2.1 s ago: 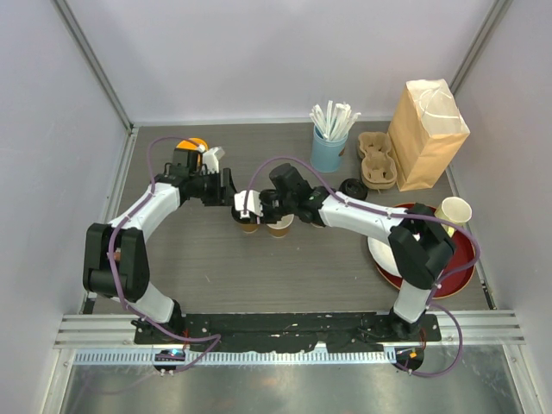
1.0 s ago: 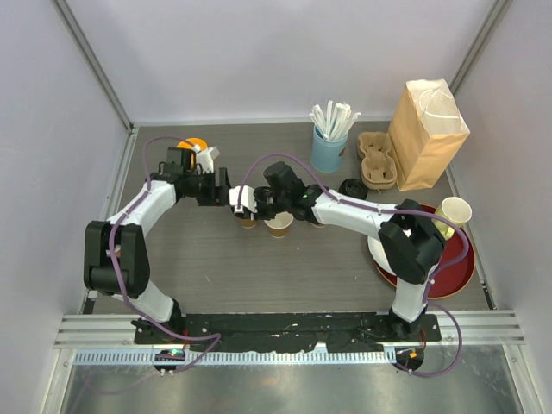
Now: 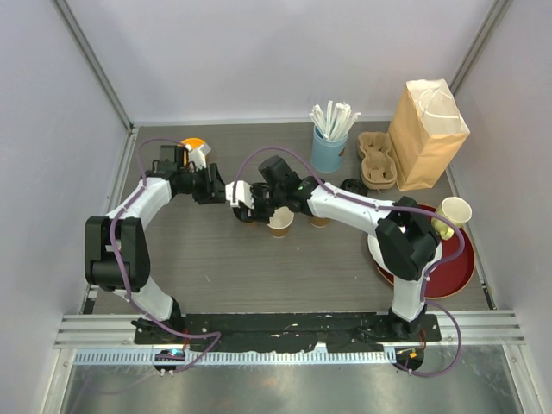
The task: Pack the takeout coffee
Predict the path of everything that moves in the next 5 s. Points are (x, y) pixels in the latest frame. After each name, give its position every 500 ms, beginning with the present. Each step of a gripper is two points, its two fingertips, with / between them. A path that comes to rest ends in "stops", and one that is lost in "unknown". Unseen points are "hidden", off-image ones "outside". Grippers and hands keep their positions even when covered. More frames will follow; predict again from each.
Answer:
robot's left gripper: (225, 200)/(234, 197) (225, 200)/(233, 197) (224, 200)/(233, 197) (224, 200)/(233, 197) (224, 202)/(233, 199) (228, 202)/(234, 200) (233, 201)/(234, 201) (233, 201)/(235, 200) (230, 194)/(233, 193) (227, 195)/(235, 193) (235, 199)/(246, 199)
robot's right gripper: (248, 219)/(247, 202) (241, 207)/(245, 182) (243, 206)/(254, 185) (243, 206)/(252, 187) (242, 207)/(253, 188) (241, 207)/(252, 189) (241, 207)/(252, 189) (241, 206)/(252, 188) (240, 211)/(253, 190) stops

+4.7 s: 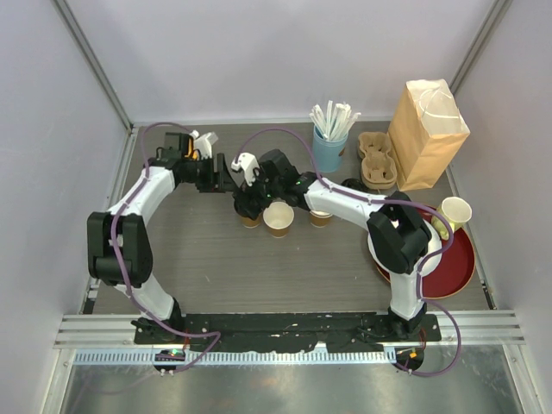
brown paper cup: (279, 219) (280, 219) (280, 219) (280, 219) (280, 219) (282, 222) (284, 225) (286, 231) stops
robot's left gripper: (226, 191)/(239, 189) (236, 203)/(246, 203) (235, 200)/(246, 201) (232, 191)/(246, 193) (221, 212)/(228, 214) (230, 233)/(237, 234) (230, 220)/(237, 222) (226, 208)/(233, 210) (217, 206)/(229, 209) (216, 198)/(230, 202) (217, 197)/(232, 200)
robot's right gripper: (240, 213)/(254, 192) (240, 214)/(253, 193) (240, 213)/(253, 189) (267, 194)/(273, 183) (273, 184)/(274, 183) (264, 199)/(264, 199) (263, 207)/(263, 207) (262, 217)/(262, 217) (262, 216)/(274, 197) (239, 192)/(246, 168) (241, 203)/(246, 181)

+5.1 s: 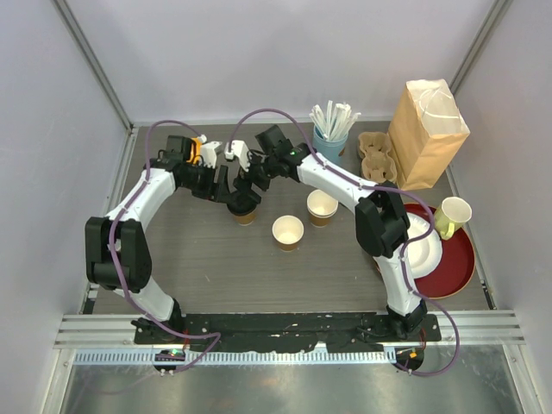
brown paper cup: (243, 208) (244, 207) (248, 204) (249, 203) (249, 203) (249, 203) (250, 202) (253, 201) stops
black cup lid: (241, 203) (242, 202) (246, 199) (247, 198) (247, 198) (247, 199) (248, 198) (251, 196) stops
robot's left gripper: (217, 197)/(232, 200) (223, 197)/(231, 198) (229, 191)/(236, 193) (232, 188)/(239, 190) (232, 187)/(239, 189) (234, 187)/(240, 189) (233, 187)/(241, 190) (233, 186)/(246, 187) (228, 200)/(238, 199) (239, 210)/(247, 206) (245, 205)/(247, 202)
robot's right gripper: (241, 202)/(246, 179) (247, 210)/(245, 186) (251, 211)/(246, 188) (249, 208)/(245, 185) (248, 205)/(245, 187) (249, 210)/(247, 193) (246, 206)/(248, 190) (250, 204)/(255, 189) stops

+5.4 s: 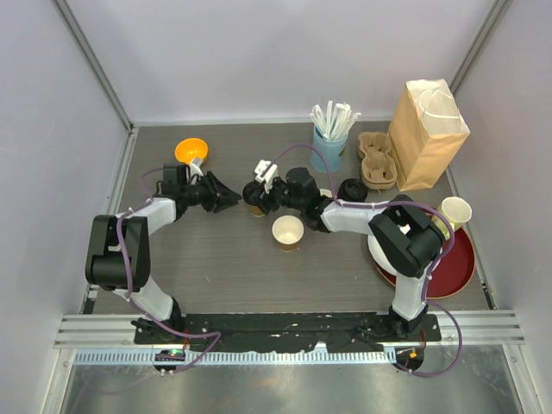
brown paper cup: (257, 199) (259, 199) (260, 199) (261, 199) (262, 200) (258, 198) (247, 193) stops
black cup lid: (256, 193) (258, 194) (260, 194) (261, 194) (261, 195) (257, 193) (246, 187) stops
robot's left gripper: (238, 202)/(241, 197) (244, 201)/(247, 197) (248, 198)/(248, 198) (248, 197)/(249, 196) (248, 199)/(249, 198) (244, 198)/(245, 197) (233, 192)/(233, 192) (225, 199)/(233, 189) (210, 191)/(223, 181) stops
robot's right gripper: (251, 202)/(258, 190) (251, 201)/(259, 190) (254, 202)/(261, 191) (254, 206)/(264, 188) (255, 210)/(265, 190) (260, 200)/(273, 181) (274, 167)/(292, 151) (335, 170)/(353, 166) (343, 188)/(356, 186) (344, 187)/(352, 186) (347, 185)/(348, 185)

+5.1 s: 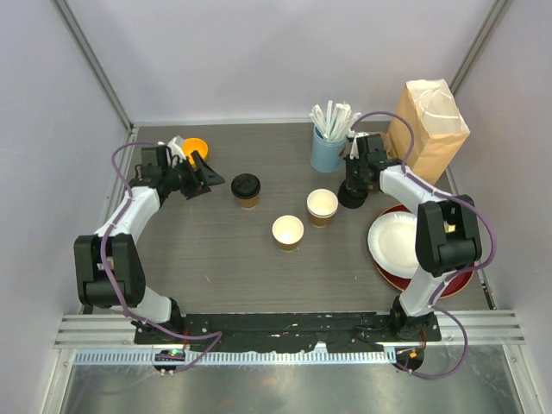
brown paper cup: (287, 233) (287, 233) (283, 232) (279, 231) (274, 233) stops
black cup lid: (353, 190) (355, 170) (351, 171) (346, 171) (334, 178) (305, 197) (275, 218) (272, 224) (269, 230) stops
robot's left gripper: (210, 189)/(223, 180) (214, 184)/(226, 179) (260, 205)/(275, 216) (273, 223)/(276, 225) (264, 221)/(264, 221) (252, 208)/(265, 220) (222, 192)/(237, 198) (221, 196)/(236, 201) (221, 195)/(237, 200) (225, 198)/(239, 203) (237, 207)/(251, 213)
robot's right gripper: (348, 184)/(348, 184) (349, 166)/(350, 166) (344, 165)/(344, 165) (341, 167)/(342, 167) (326, 175)/(326, 175) (305, 195)/(305, 194) (268, 226)/(268, 226) (263, 235)/(263, 234) (264, 239)/(264, 239) (266, 238)/(266, 237) (267, 241)/(269, 234)

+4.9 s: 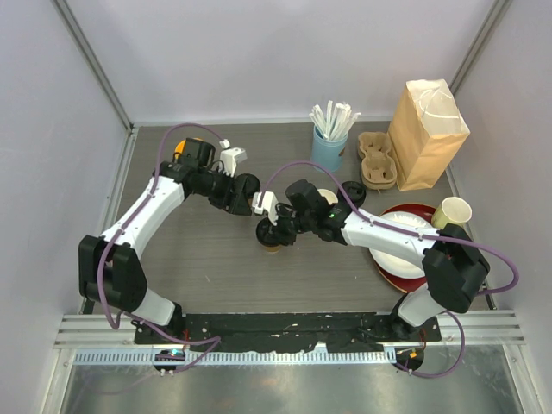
robot's left gripper: (237, 206)/(251, 212) (238, 207)/(252, 213) (239, 207)/(251, 213) (250, 221)/(255, 222) (256, 221)/(261, 222) (258, 226)/(263, 225) (262, 230)/(264, 229) stops
robot's right gripper: (266, 239)/(267, 235) (265, 244)/(270, 225) (270, 215)/(276, 208) (292, 221)/(297, 220) (288, 224)/(292, 224) (288, 226)/(291, 226) (289, 224)/(291, 224) (289, 225)/(291, 225) (290, 225)/(291, 225) (290, 224)/(291, 224) (290, 228)/(296, 226)

